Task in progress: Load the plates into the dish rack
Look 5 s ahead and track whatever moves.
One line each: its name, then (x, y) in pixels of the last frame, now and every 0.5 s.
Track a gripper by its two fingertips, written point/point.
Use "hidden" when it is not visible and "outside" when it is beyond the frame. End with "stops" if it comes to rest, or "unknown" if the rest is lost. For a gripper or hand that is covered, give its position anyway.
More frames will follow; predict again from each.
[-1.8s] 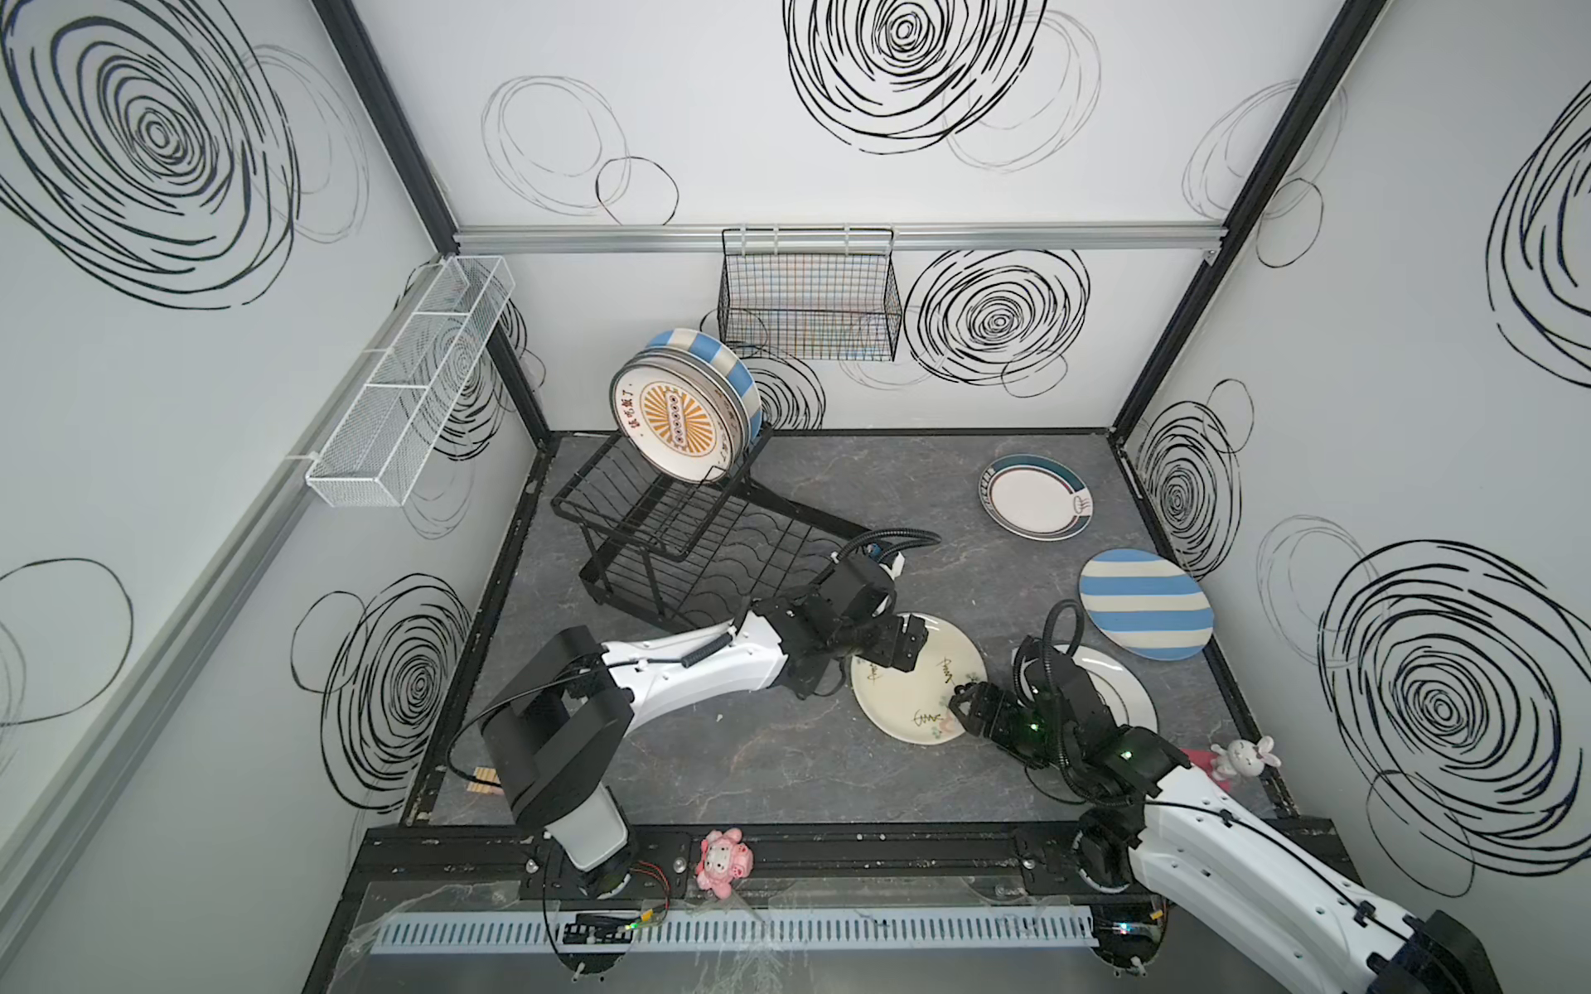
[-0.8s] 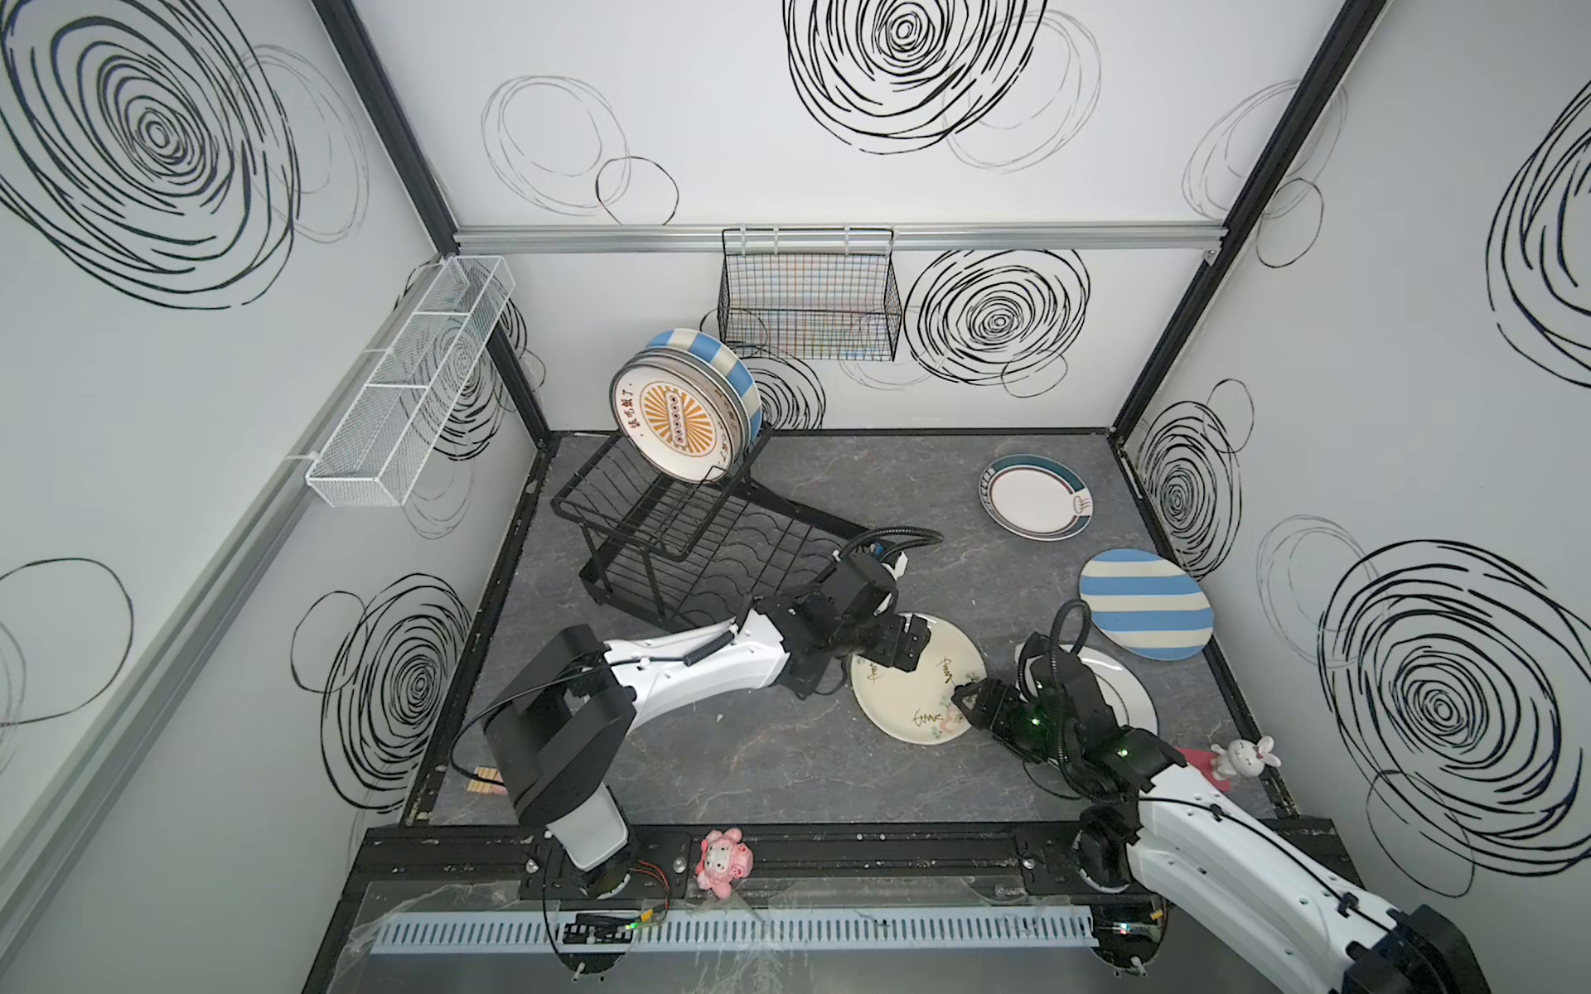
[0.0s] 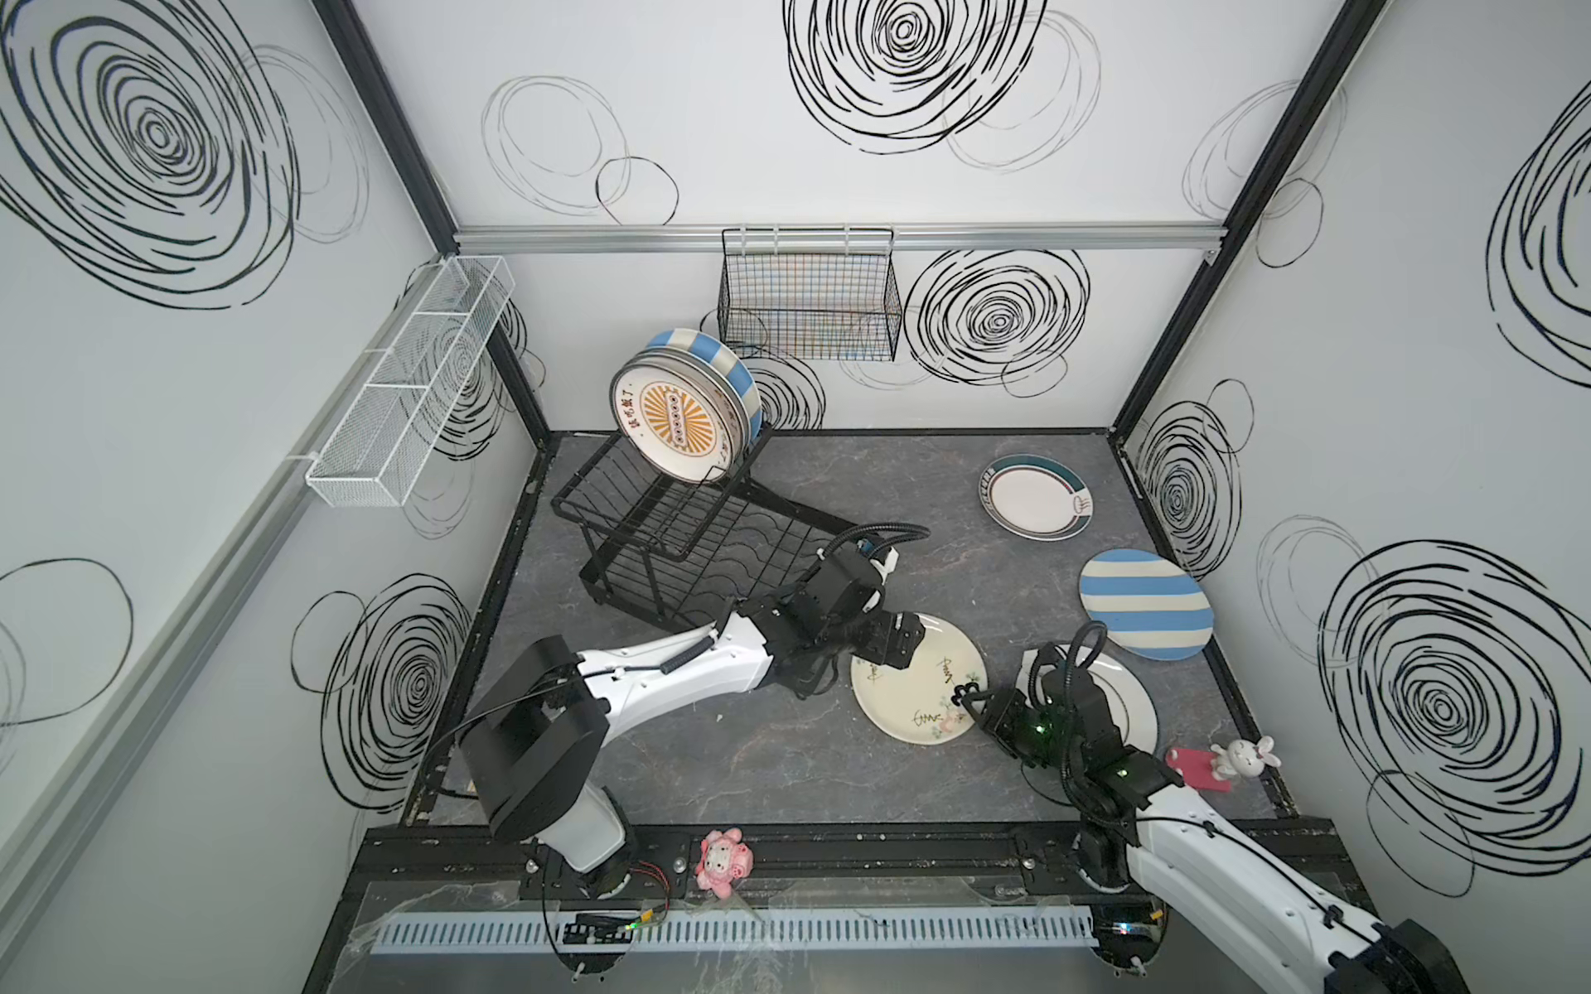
cream floral plate: (920, 678) (920, 677) (929, 659) (952, 617) (937, 531) (825, 446) (706, 434) (676, 417) (673, 408) (668, 420) (663, 422)
robot's left gripper: (867, 612)/(923, 632) (861, 614)/(917, 633) (855, 606)/(912, 624) (773, 603)/(829, 608) (684, 626)/(740, 614) (620, 602)/(676, 581) (625, 605)/(679, 584) stops
robot's right gripper: (963, 702)/(974, 713) (971, 704)/(974, 707) (981, 684)/(983, 686) (1011, 629)/(1015, 630) (1004, 533)/(1007, 533) (888, 437)/(892, 435) (769, 426)/(773, 423) (741, 402)/(745, 400) (738, 388)/(741, 386) (730, 401)/(733, 399) (722, 402)/(725, 399)

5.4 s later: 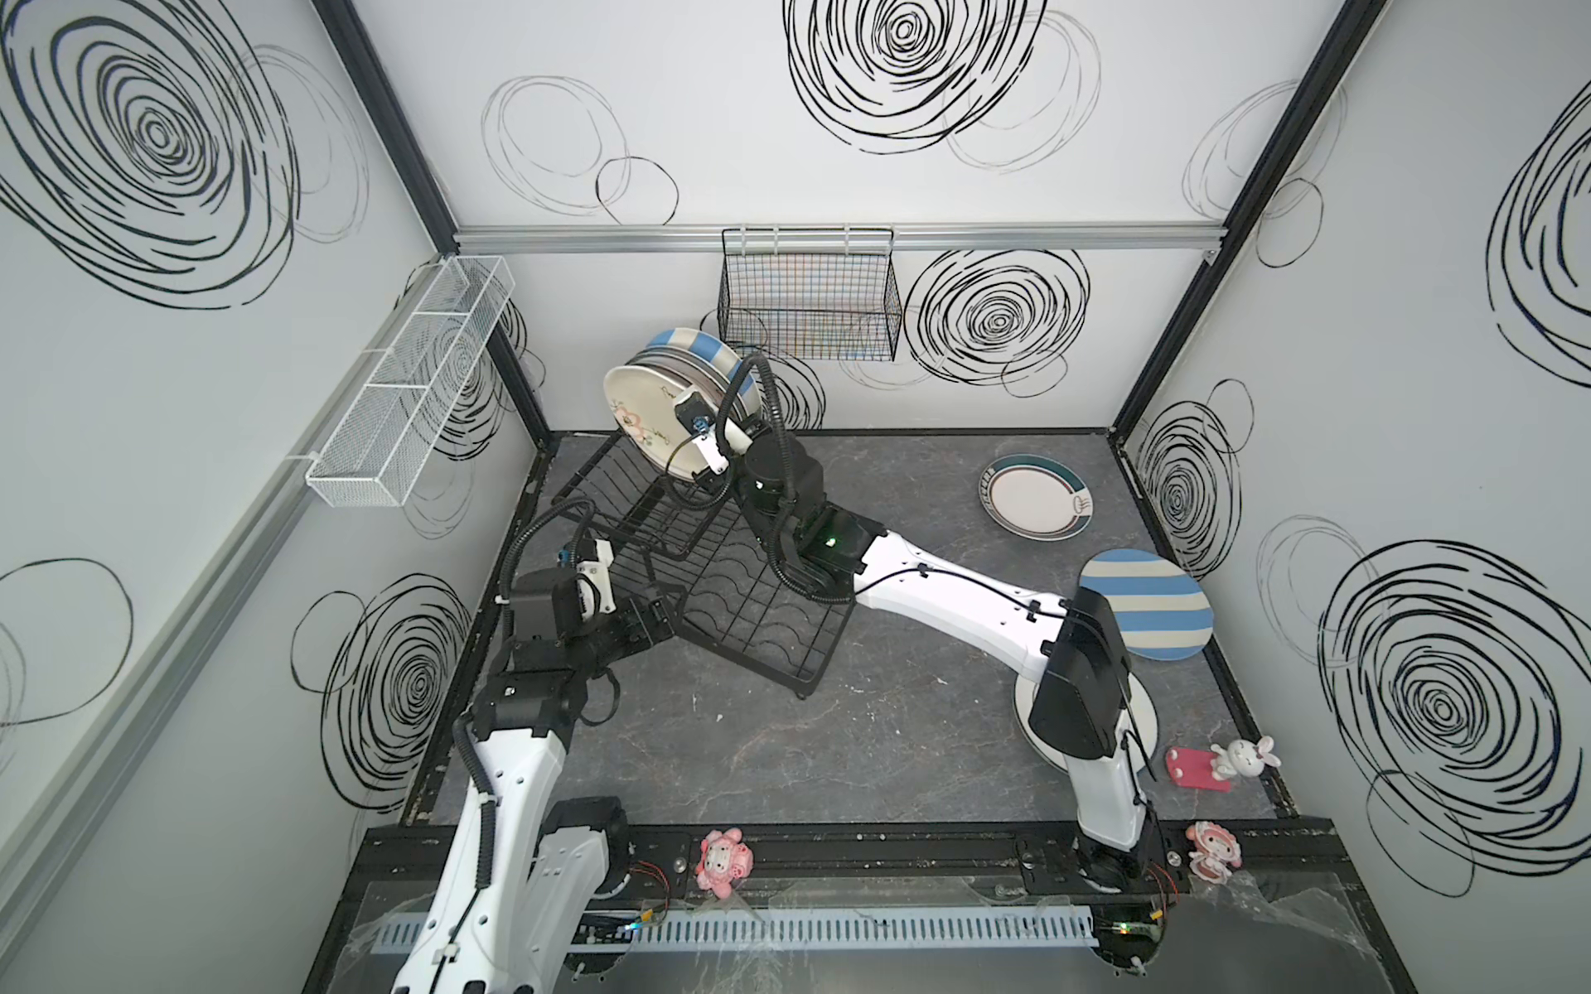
robot's left gripper: (634, 611)/(685, 591) (634, 612)/(685, 592) (634, 612)/(685, 592) (634, 611)/(685, 592) (632, 613)/(684, 594) (651, 625)/(705, 608) (760, 641)/(817, 648) (803, 627)/(858, 637) (812, 633)/(865, 645) (809, 631)/(861, 644) (801, 628)/(853, 639)
robot's right gripper: (714, 406)/(717, 404) (708, 406)/(711, 403) (699, 412)/(702, 409) (692, 401)/(717, 386) (688, 391)/(729, 366) (770, 439)/(816, 413) (903, 521)/(949, 508) (959, 619)/(1007, 618) (977, 643)/(1026, 653) (983, 674)/(1034, 689) (978, 675)/(1026, 694)

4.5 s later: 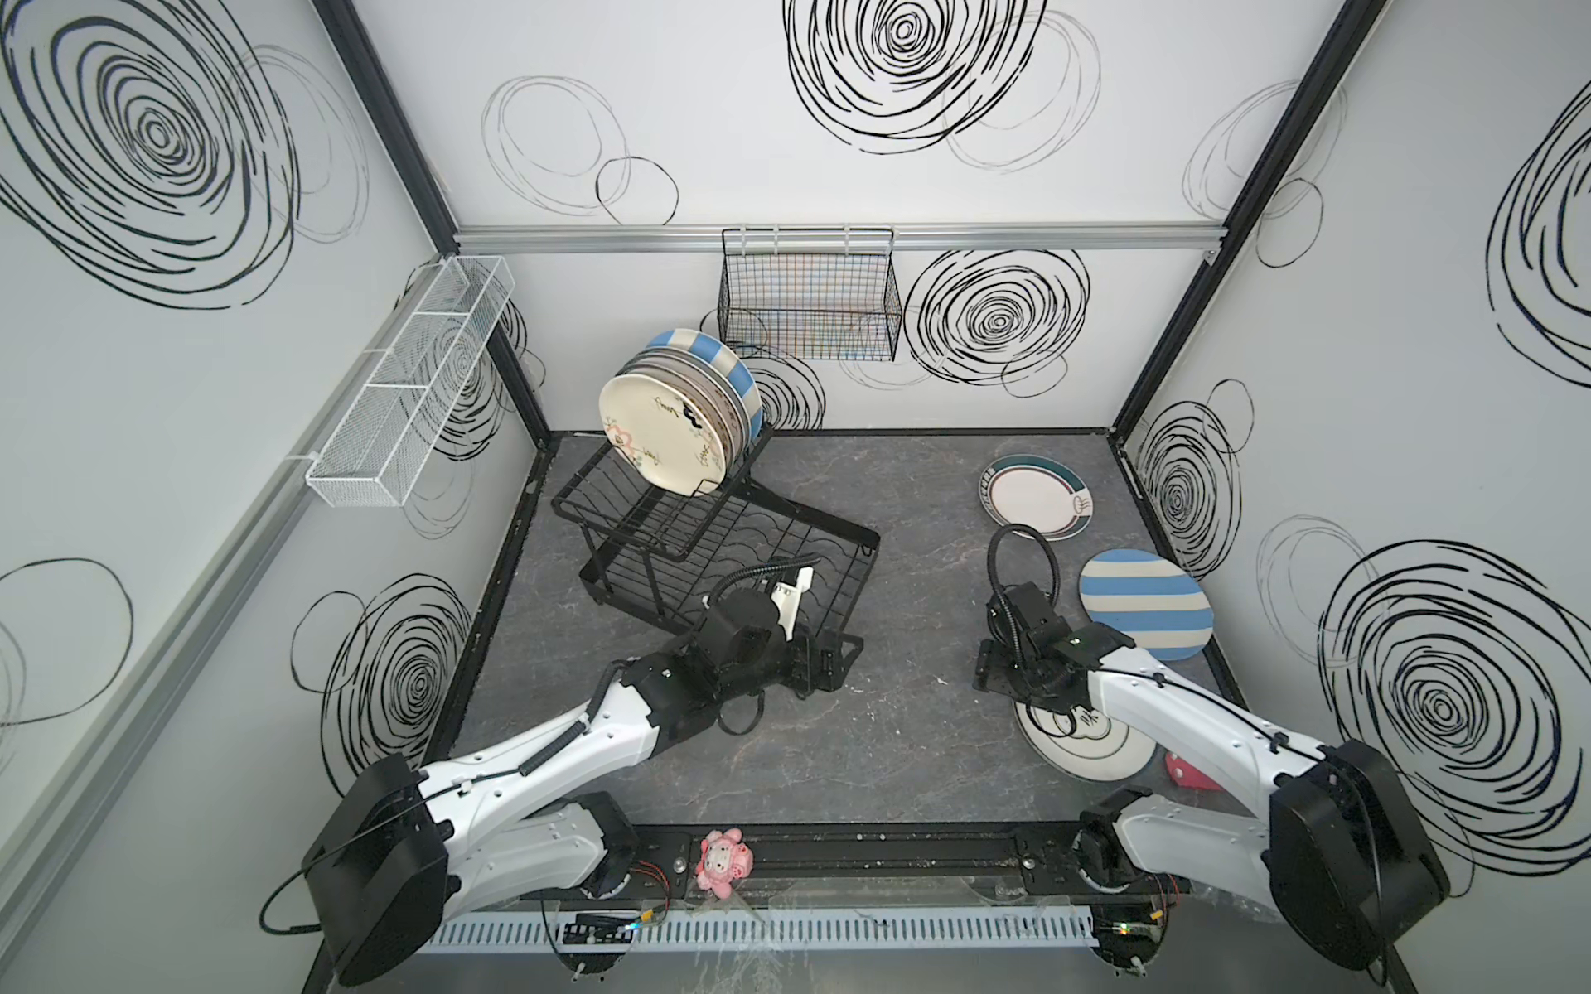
white plate with black emblem: (1086, 711) (1084, 711) (1042, 703) (1005, 688) (969, 673) (947, 663) stops
robot's left gripper: (809, 631)/(861, 644) (801, 628)/(853, 639) (795, 628)/(847, 639) (790, 635)/(843, 646) (792, 639)/(845, 651) (833, 655)/(886, 673) (864, 658)/(918, 677) (882, 654)/(936, 674) stops
robot's right gripper: (983, 674)/(1034, 689) (978, 675)/(1026, 694) (936, 662)/(979, 676) (881, 653)/(918, 661) (860, 645)/(896, 650) (961, 634)/(1006, 649) (993, 673)/(1035, 695) (994, 675)/(1022, 694) (993, 675)/(1012, 689) stops

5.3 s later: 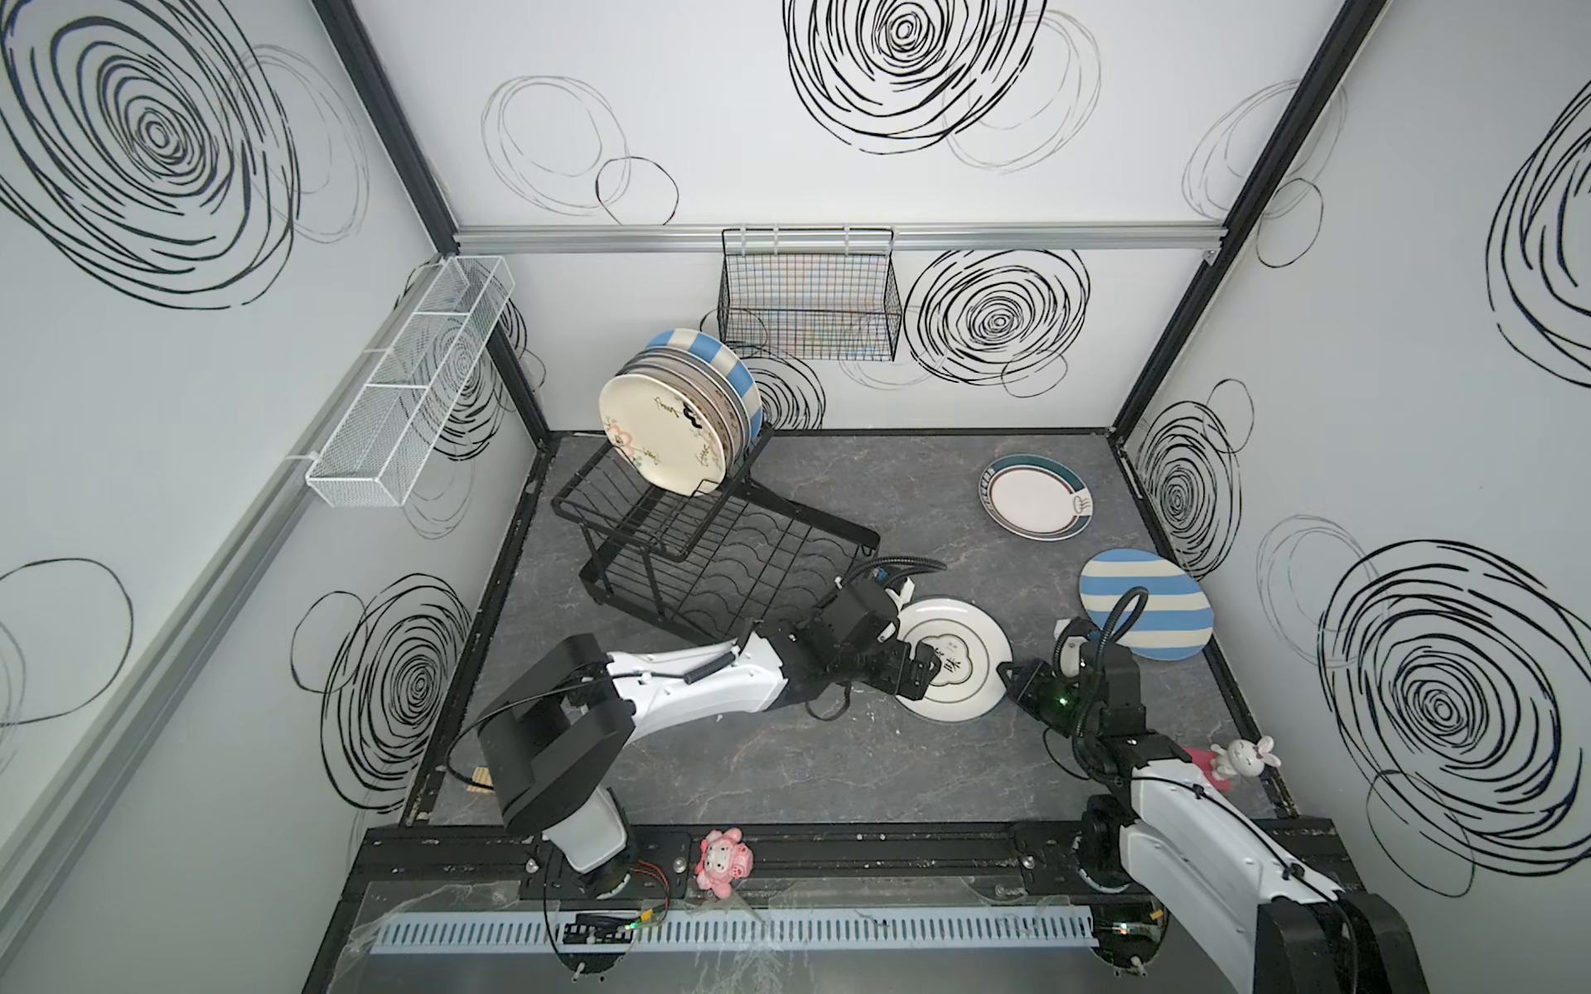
white plate with black emblem: (947, 659) (964, 615) (928, 524) (800, 455) (701, 442) (667, 432) (660, 430) (654, 433) (644, 438) stops
robot's left gripper: (885, 644)/(939, 666) (832, 605)/(888, 620) (692, 590)/(751, 586) (613, 602)/(673, 581) (604, 620)/(658, 593) stops
robot's right gripper: (1000, 669)/(1003, 672) (1018, 623)/(1021, 624) (1006, 509)/(1009, 509) (865, 431)/(869, 429) (760, 420)/(764, 417) (720, 412)/(724, 409) (709, 409)/(713, 406) (703, 416)/(707, 413) (692, 417)/(695, 414) (685, 420)/(689, 417) (678, 416)/(692, 405)

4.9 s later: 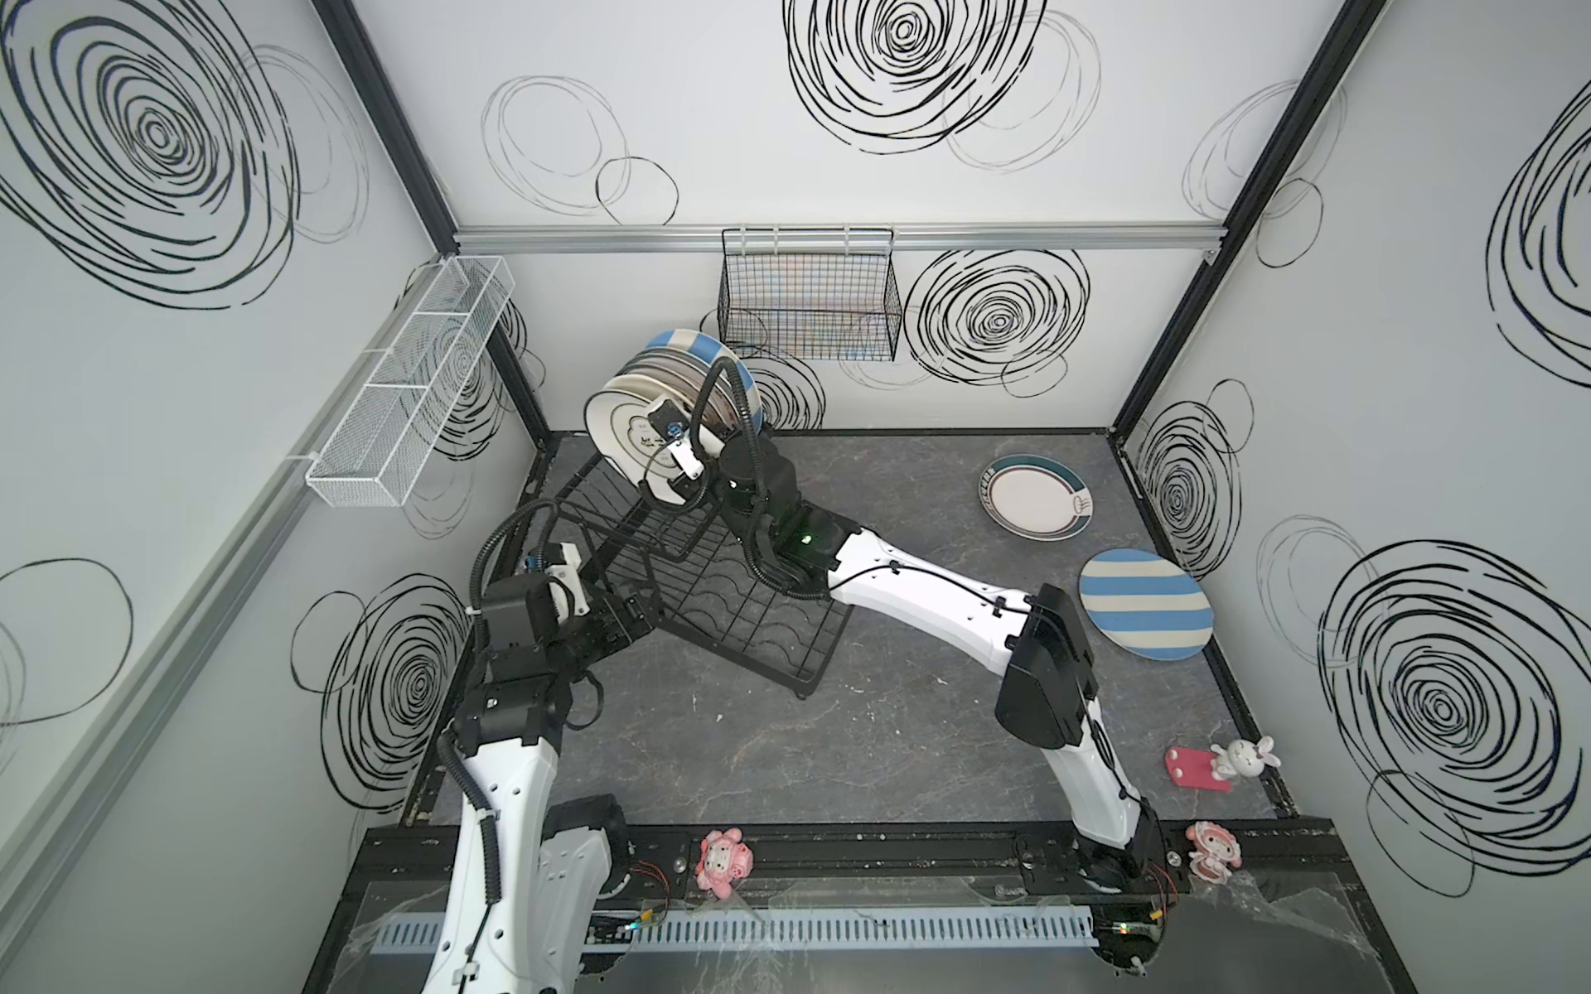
blue and white striped plate: (1146, 604) (1146, 604) (1146, 604) (1146, 604) (1146, 604) (1146, 604) (1146, 604) (1146, 604) (1130, 606) (1066, 611) (1013, 630)
robot's left gripper: (605, 613)/(657, 587) (605, 614)/(657, 588) (603, 609)/(657, 585) (676, 635)/(734, 629) (776, 656)/(829, 667) (801, 626)/(855, 638) (807, 616)/(859, 627) stops
robot's right gripper: (679, 419)/(690, 410) (669, 420)/(696, 399) (737, 427)/(778, 401) (999, 513)/(1047, 514) (1073, 565)/(1120, 583) (1061, 577)/(1101, 599) (1062, 573)/(1101, 597) (1057, 579)/(1095, 602) (1041, 587)/(1077, 610) (981, 616)/(1017, 633) (933, 650)/(969, 665)

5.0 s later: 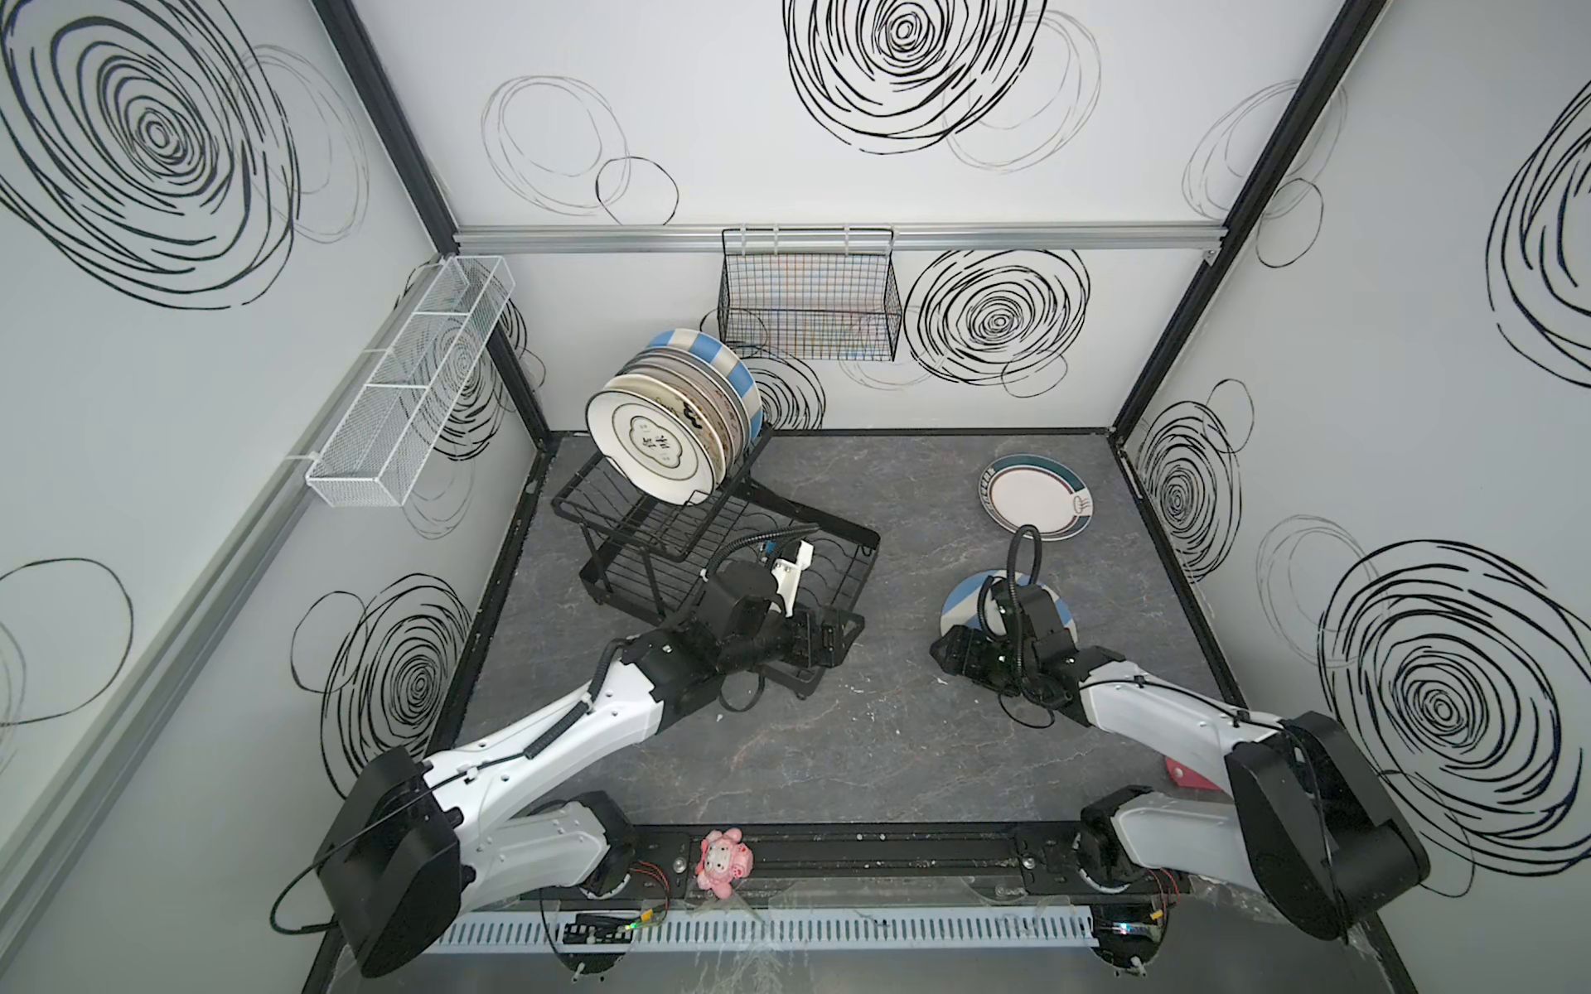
blue and white striped plate: (1009, 631) (982, 656) (979, 673) (979, 673) (979, 673) (977, 670) (978, 665) (979, 659) (984, 646) (960, 588) (898, 492)
robot's left gripper: (812, 613)/(864, 623) (819, 620)/(871, 632) (827, 626)/(880, 639) (872, 659)/(926, 675) (887, 662)/(941, 677) (901, 665)/(954, 682) (904, 656)/(956, 674) (911, 660)/(963, 679) (916, 660)/(967, 680) (900, 622)/(955, 642) (723, 570)/(783, 570)
robot's right gripper: (930, 652)/(966, 666) (899, 670)/(934, 681) (933, 637)/(971, 651) (1022, 631)/(1064, 656) (1014, 659)/(1054, 684) (999, 654)/(1036, 678) (1005, 657)/(1030, 677) (1004, 650)/(1015, 660) (1016, 647)/(1020, 650) (1042, 584)/(1044, 585) (964, 481)/(967, 481)

